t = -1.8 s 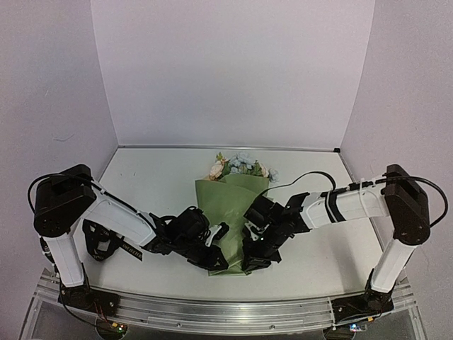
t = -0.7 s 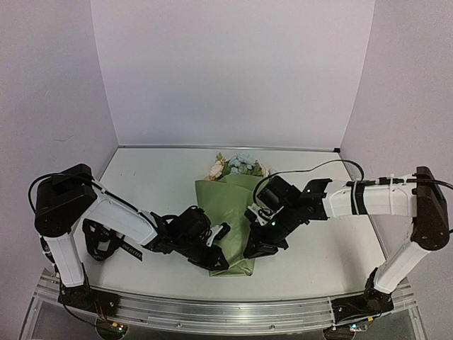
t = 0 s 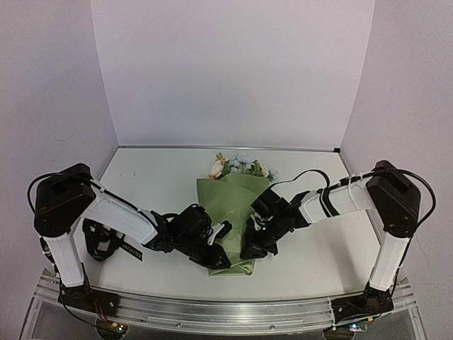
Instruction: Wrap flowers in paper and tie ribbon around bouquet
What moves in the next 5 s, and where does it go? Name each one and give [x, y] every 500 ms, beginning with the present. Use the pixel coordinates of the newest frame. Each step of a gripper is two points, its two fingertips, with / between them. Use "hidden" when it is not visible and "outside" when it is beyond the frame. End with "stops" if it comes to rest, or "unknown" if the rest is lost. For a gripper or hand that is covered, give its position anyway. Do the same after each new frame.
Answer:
robot's left gripper: [227, 265]/[230, 266] [214, 260]/[217, 260] [210, 240]/[214, 238] [200, 208]/[203, 206] [191, 185]/[194, 181] [178, 170]/[183, 165] [165, 203]/[172, 198] [206, 248]/[210, 247] [221, 258]/[225, 257] [208, 241]/[216, 240] [161, 232]/[171, 228]
robot's right gripper: [242, 257]/[243, 257] [241, 256]/[242, 256] [241, 257]/[242, 257] [241, 257]/[242, 257] [242, 257]/[242, 257] [241, 251]/[245, 252] [245, 242]/[250, 244] [247, 253]/[252, 254] [248, 266]/[253, 267] [253, 258]/[260, 259] [261, 250]/[273, 249]

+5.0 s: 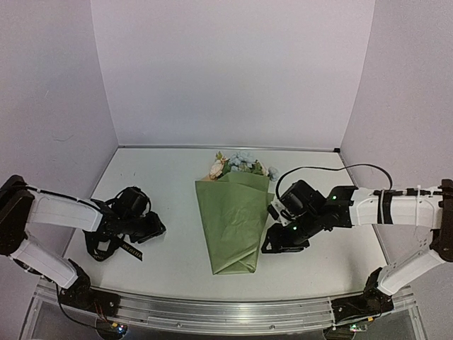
black printed ribbon: [106, 237] [106, 237] [106, 237] [145, 236] [184, 236] [210, 236] [211, 238] [211, 238] [211, 238] [211, 238] [215, 237]
robot's left gripper: [153, 233]/[164, 228] [115, 225]/[127, 216] [120, 230]/[128, 225] [168, 197]/[168, 197] [264, 192]/[264, 192] [248, 195]/[264, 198] [154, 207]/[170, 201] [146, 226]/[160, 218] [148, 225]/[162, 216] [149, 226]/[162, 218] [163, 229]/[175, 221]
robot's right gripper: [262, 250]/[275, 250] [265, 253]/[280, 251] [266, 252]/[281, 249] [272, 240]/[286, 238] [300, 214]/[318, 211] [311, 228]/[333, 221] [255, 224]/[273, 216] [203, 228]/[216, 219] [198, 239]/[207, 227] [204, 234]/[206, 230] [208, 222]/[208, 222]

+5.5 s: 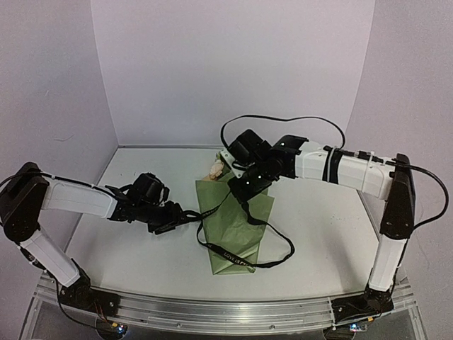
black printed ribbon: [224, 235] [232, 238] [240, 241] [244, 245] [244, 251] [244, 256] [240, 245] [236, 240] stops
robot's left gripper: [175, 227]/[188, 221] [166, 223]/[179, 217] [154, 223]/[168, 210] [155, 223]/[164, 213] [136, 221]/[136, 221] [88, 227]/[88, 227] [79, 226]/[79, 226] [74, 226]/[79, 219] [97, 202]/[115, 189] [153, 197]/[172, 188] [186, 207]/[204, 204]
robot's right gripper: [237, 192]/[237, 192] [272, 187]/[272, 187] [307, 190]/[307, 190] [331, 194]/[332, 194] [355, 201]/[356, 201] [377, 230]/[378, 230] [371, 242]/[382, 246] [333, 229]/[354, 236] [311, 226]/[327, 231] [318, 228]/[333, 237] [356, 237]/[367, 251]

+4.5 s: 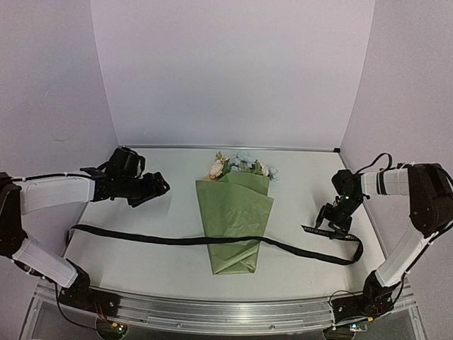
flower bouquet in green paper: [234, 211] [234, 211] [234, 211] [234, 211] [235, 211] [230, 213] [229, 214] [229, 214] [226, 213] [224, 208] [227, 206]
black printed ribbon: [231, 240] [233, 240] [234, 240] [234, 240] [234, 239] [235, 248] [236, 255] [236, 256] [236, 261] [234, 273] [233, 267]
robot's left gripper: [149, 197]/[168, 188] [185, 205]/[203, 202] [202, 223]/[216, 225] [206, 229]/[216, 231] [208, 234]/[218, 236] [217, 244]/[226, 247] [218, 246]/[229, 253] [221, 250]/[232, 260] [226, 260]/[229, 262] [218, 276]/[218, 276] [211, 276]/[211, 276]
robot's right gripper: [316, 228]/[332, 237] [355, 236]/[366, 251] [312, 213]/[330, 225] [264, 217]/[283, 226] [249, 224]/[263, 231] [250, 225]/[255, 228] [250, 226]/[253, 228] [251, 227]/[252, 228] [247, 228]/[247, 228] [243, 224]/[244, 224] [241, 218]/[242, 219]

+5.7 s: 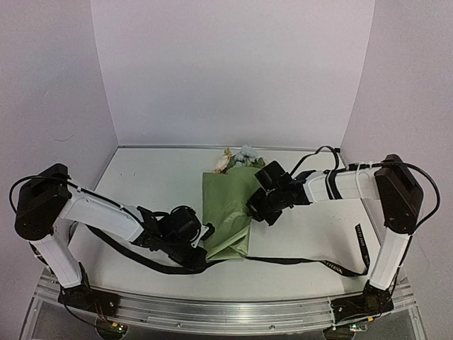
flower bouquet in green paper: [231, 203] [236, 205] [239, 210] [239, 215] [239, 217] stops
black printed ribbon: [232, 259] [232, 255] [233, 249] [234, 245] stops
robot's left gripper: [204, 266]/[205, 266] [205, 261]/[206, 262] [207, 247]/[209, 247] [208, 242]/[210, 243] [198, 230]/[206, 233] [161, 213]/[176, 211] [90, 238]/[105, 225] [85, 232]/[96, 220] [93, 222]/[93, 222] [104, 199]/[104, 199] [108, 190]/[108, 190]
robot's right gripper: [250, 214]/[250, 214] [258, 219]/[258, 219] [258, 219]/[258, 219] [257, 230]/[257, 231] [254, 231]/[261, 238] [261, 232]/[274, 241] [266, 240]/[281, 246] [264, 240]/[280, 246] [273, 235]/[295, 241] [312, 244]/[338, 253] [341, 249]/[363, 260]

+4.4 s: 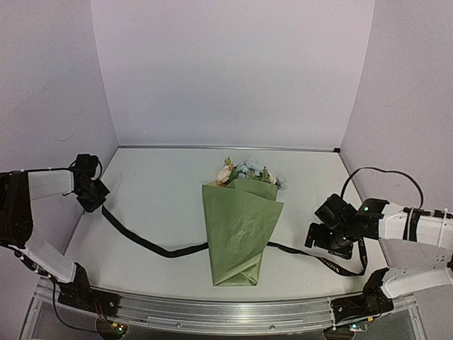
black printed ribbon: [236, 244] [236, 244] [236, 244] [235, 243] [234, 242] [234, 240] [239, 236] [238, 237] [258, 235] [270, 234] [273, 233]
robot's left gripper: [101, 201]/[101, 201] [108, 190]/[108, 190] [109, 188]/[109, 188] [109, 188]/[109, 188] [111, 184]/[111, 184] [116, 183]/[116, 183] [117, 178]/[117, 178] [139, 155]/[139, 155] [279, 196]/[279, 196] [296, 231]/[296, 231] [318, 217]/[318, 219]
robot's right gripper: [307, 242]/[334, 250] [337, 247]/[359, 258] [353, 253]/[370, 267] [357, 272]/[366, 280] [364, 257]/[364, 257] [372, 217]/[372, 218] [381, 203]/[381, 203] [364, 201]/[364, 201] [333, 197]/[333, 197] [319, 175]/[319, 175] [308, 161]/[308, 162]

